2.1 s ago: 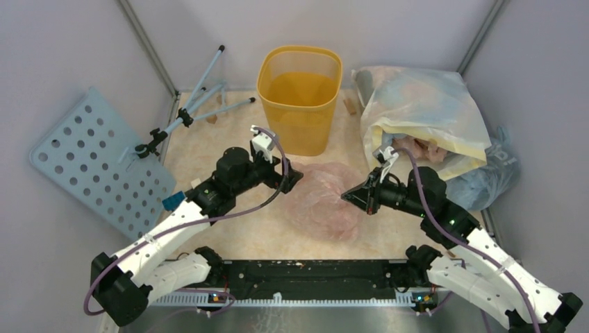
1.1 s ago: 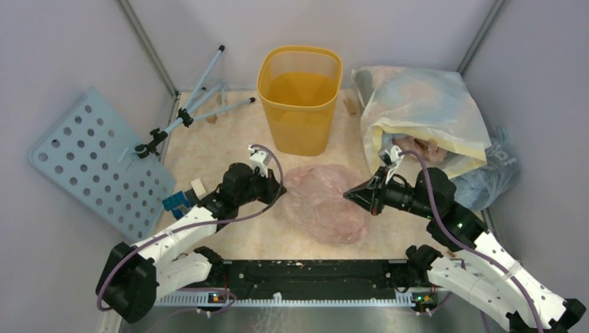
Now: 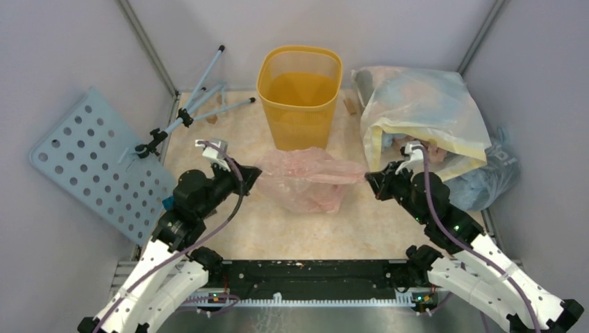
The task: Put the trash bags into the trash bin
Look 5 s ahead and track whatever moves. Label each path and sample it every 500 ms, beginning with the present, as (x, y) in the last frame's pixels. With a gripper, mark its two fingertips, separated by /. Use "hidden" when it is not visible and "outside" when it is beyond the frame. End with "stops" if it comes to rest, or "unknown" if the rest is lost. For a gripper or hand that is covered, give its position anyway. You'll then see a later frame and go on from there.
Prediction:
pink plastic trash bag: (306, 178) (293, 173) (301, 183) (311, 186) (318, 181) (326, 171) (326, 171) (327, 164) (333, 159) (331, 161) (313, 167)
robot's left gripper: (261, 168)/(261, 168) (269, 158)/(269, 158) (297, 173)/(297, 173) (309, 173)/(309, 173) (317, 158)/(317, 158) (325, 152)/(327, 153) (301, 155)/(315, 167) (278, 156)/(299, 167) (292, 159)/(312, 169) (288, 172)/(304, 176) (293, 193)/(307, 200)
robot's right gripper: (366, 173)/(367, 173) (345, 183)/(363, 178) (336, 193)/(353, 184) (330, 204)/(346, 194) (339, 197)/(360, 193) (350, 177)/(374, 177) (344, 184)/(365, 175) (333, 177)/(351, 175) (354, 163)/(375, 164) (344, 169)/(366, 167) (320, 181)/(335, 179)

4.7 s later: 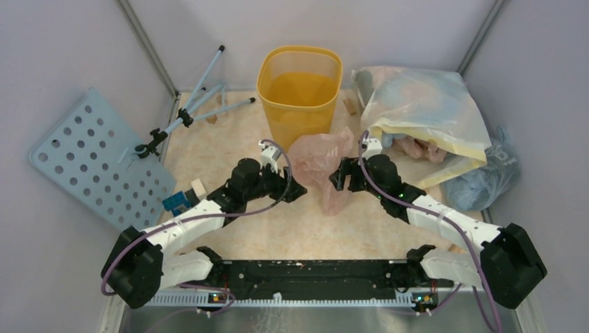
pink plastic trash bag: (323, 166) (304, 169) (306, 167) (302, 166) (294, 174) (295, 181) (297, 182) (316, 178) (320, 170) (311, 169) (295, 174)
robot's left gripper: (294, 185)/(307, 190) (293, 201)/(308, 208) (300, 205)/(314, 211) (304, 208)/(304, 208) (296, 217)/(296, 217) (294, 220)/(294, 220) (292, 220)/(292, 220) (285, 217)/(285, 217) (279, 207)/(279, 207) (284, 161)/(292, 161) (241, 160)/(265, 156)
robot's right gripper: (330, 176)/(349, 174) (318, 181)/(333, 178) (317, 182)/(331, 179) (329, 181)/(345, 177) (338, 183)/(355, 175) (315, 198)/(330, 182) (332, 175)/(332, 175) (377, 157)/(377, 157) (376, 160)/(377, 160) (337, 181)/(337, 181) (310, 201)/(310, 201)

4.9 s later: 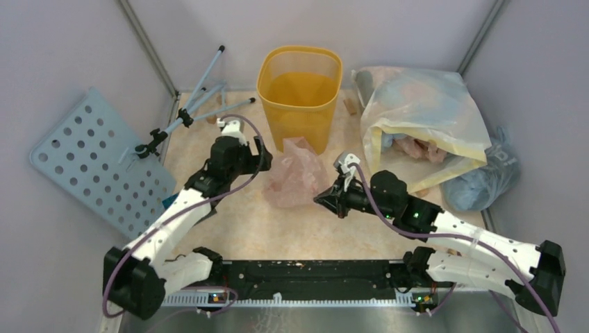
pink plastic trash bag: (295, 175) (293, 173) (293, 175) (298, 182) (304, 186) (305, 186) (310, 200) (307, 209) (308, 200) (316, 193) (321, 192)
robot's left gripper: (247, 159)/(271, 156) (246, 180)/(265, 172) (262, 198)/(276, 190) (267, 207)/(281, 199) (264, 202)/(279, 194) (263, 185)/(276, 180) (288, 174)/(298, 173) (282, 169)/(300, 170) (253, 168)/(277, 169) (271, 178)/(290, 188) (275, 195)/(291, 208)
robot's right gripper: (314, 198)/(314, 198) (298, 211)/(299, 209) (298, 211)/(312, 191) (311, 198)/(333, 186) (335, 193)/(360, 187) (328, 203)/(337, 198) (283, 241)/(287, 234) (283, 237)/(300, 213) (310, 227)/(331, 208) (328, 212)/(352, 198) (317, 205)/(342, 191)

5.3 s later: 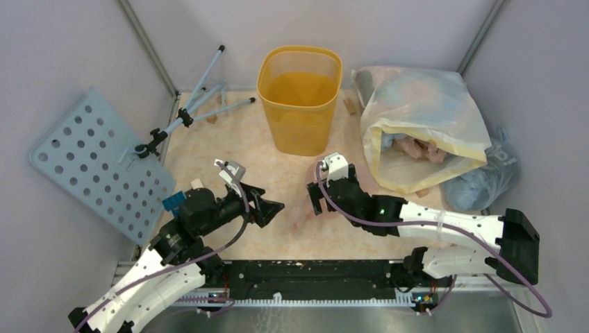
pink plastic trash bag: (326, 192) (324, 188) (315, 184) (312, 180) (312, 180) (313, 180) (313, 180) (313, 178) (304, 168) (300, 169) (296, 176)
robot's left gripper: (266, 191)/(284, 204) (264, 195)/(283, 204) (266, 201)/(283, 210) (265, 199)/(282, 207) (261, 190)/(279, 194) (270, 183)/(285, 190) (274, 176)/(287, 181) (283, 175)/(283, 175) (261, 166)/(261, 166) stops
robot's right gripper: (312, 194)/(337, 182) (306, 178)/(331, 167) (304, 171)/(329, 160) (302, 164)/(327, 153) (305, 164)/(330, 154) (305, 164)/(330, 154) (304, 165)/(329, 154) (305, 168)/(329, 157) (323, 180)/(347, 167) (326, 180)/(348, 171) (284, 214)/(296, 194)

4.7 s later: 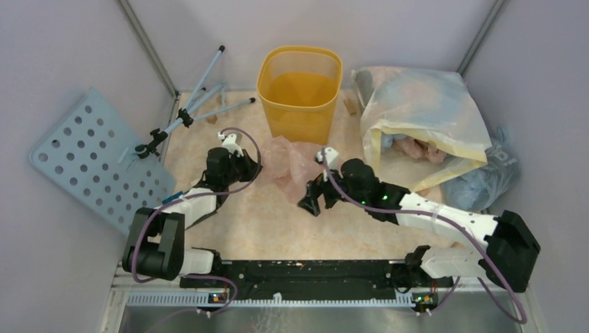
pink plastic trash bag: (294, 168) (297, 183) (298, 190) (296, 182) (298, 173) (303, 167) (303, 168) (300, 169) (305, 167) (314, 164) (311, 169)
robot's left gripper: (262, 167)/(262, 167) (263, 166)/(263, 166) (263, 166)/(263, 166) (264, 166)/(264, 166) (248, 155)/(248, 155) (255, 156)/(255, 156) (260, 160)/(260, 160) (264, 161)/(264, 161) (259, 159)/(259, 159) (255, 164)/(255, 164) (245, 164)/(245, 164)
robot's right gripper: (298, 203)/(314, 187) (297, 202)/(312, 183) (318, 211)/(332, 200) (301, 212)/(302, 210) (357, 165)/(357, 165) (356, 169)/(364, 169) (332, 181)/(352, 174) (318, 190)/(331, 180) (325, 186)/(327, 185) (372, 154)/(372, 155) (353, 170)/(374, 169)

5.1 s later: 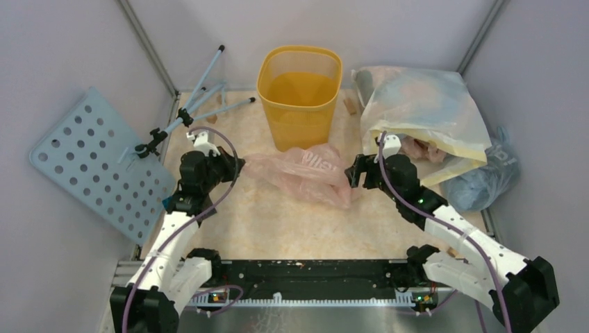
pink plastic trash bag: (307, 173) (303, 176) (301, 178) (299, 178) (296, 174) (292, 166) (288, 170) (287, 176) stops
robot's left gripper: (243, 161)/(243, 161) (242, 155)/(242, 155) (241, 157)/(241, 157) (248, 159)/(248, 159) (249, 160)/(250, 159) (230, 165)/(247, 161) (270, 183)/(278, 186) (277, 195)/(290, 197) (278, 202)/(294, 202) (279, 199)/(293, 198) (275, 205)/(287, 205)
robot's right gripper: (347, 170)/(368, 167) (337, 195)/(354, 187) (323, 213)/(336, 200) (322, 208)/(332, 198) (323, 191)/(324, 190) (318, 176)/(319, 176) (291, 179)/(304, 172) (310, 183)/(328, 176) (325, 177)/(348, 171) (335, 160)/(349, 167) (335, 162)/(344, 175)

